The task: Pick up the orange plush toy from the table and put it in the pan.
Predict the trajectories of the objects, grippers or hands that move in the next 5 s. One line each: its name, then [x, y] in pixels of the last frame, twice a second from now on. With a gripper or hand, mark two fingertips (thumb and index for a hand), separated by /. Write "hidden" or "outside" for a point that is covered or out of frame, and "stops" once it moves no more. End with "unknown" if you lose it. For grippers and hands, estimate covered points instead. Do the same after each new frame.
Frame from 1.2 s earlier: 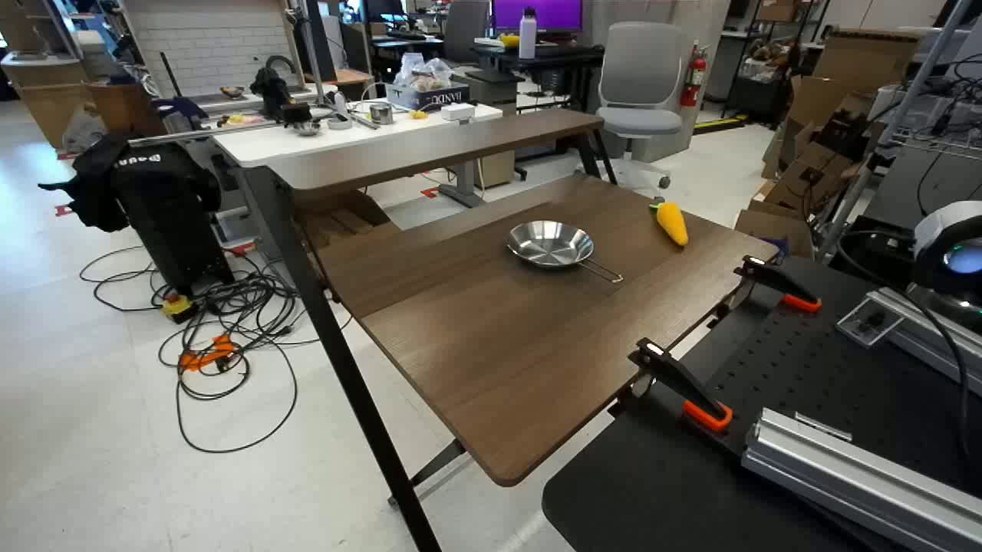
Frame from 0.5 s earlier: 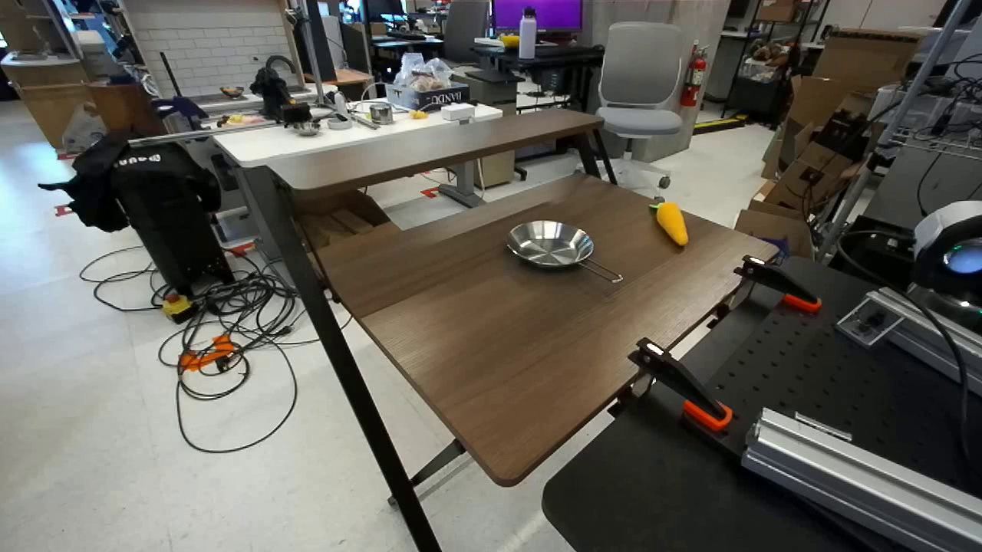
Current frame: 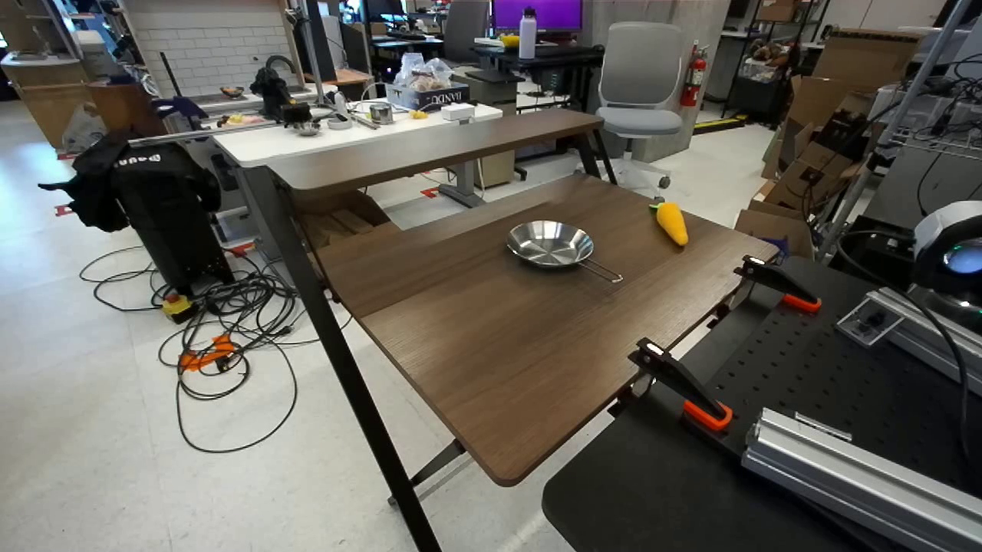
orange plush carrot: [671, 222] [671, 222] [671, 222] [671, 222] [671, 222] [671, 222] [671, 222] [671, 222] [671, 222] [657, 217] [641, 212]
human hand: outside outside outside outside outside outside [942, 90]/[926, 115] [913, 105]/[897, 127] [915, 106]/[899, 129] [938, 77]/[922, 98] [963, 43]/[948, 63]
gripper: outside [841, 26]/[805, 26] [802, 115]/[764, 127] [791, 164]/[747, 174] [794, 178]/[746, 184] [775, 175]/[724, 174] [748, 182]/[699, 179] [715, 206]/[669, 204] [688, 224]/[647, 223] [666, 229]/[651, 229] [644, 220]/[638, 220]

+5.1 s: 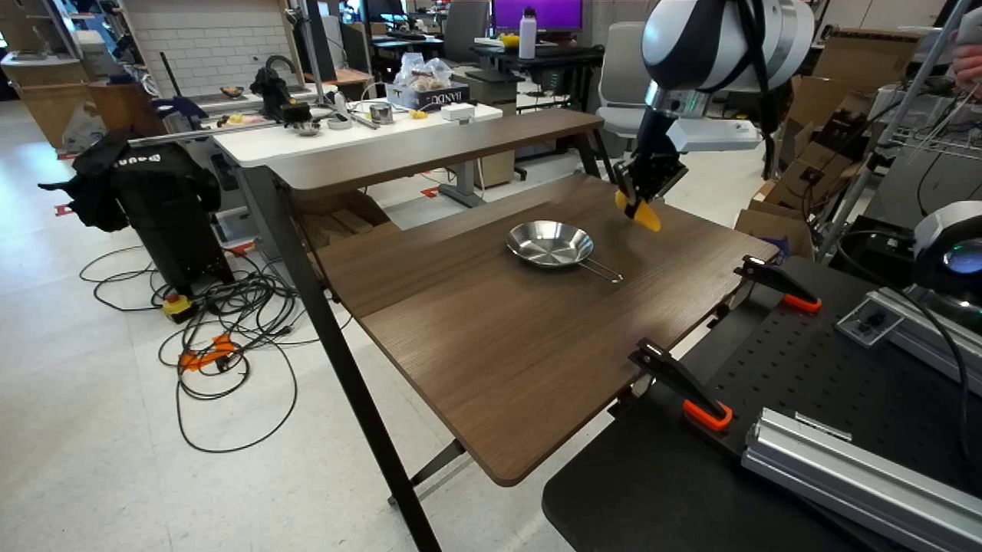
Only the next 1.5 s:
orange plush carrot: [637, 210] [599, 192] [574, 192] [558, 227]
human hand: [970, 34]/[954, 54] [949, 26]/[945, 47] [917, 32]/[927, 54] [919, 25]/[934, 48]
gripper: [635, 214]/[630, 215] [596, 194]/[590, 194] [570, 196]/[564, 198] [577, 200]/[550, 207]

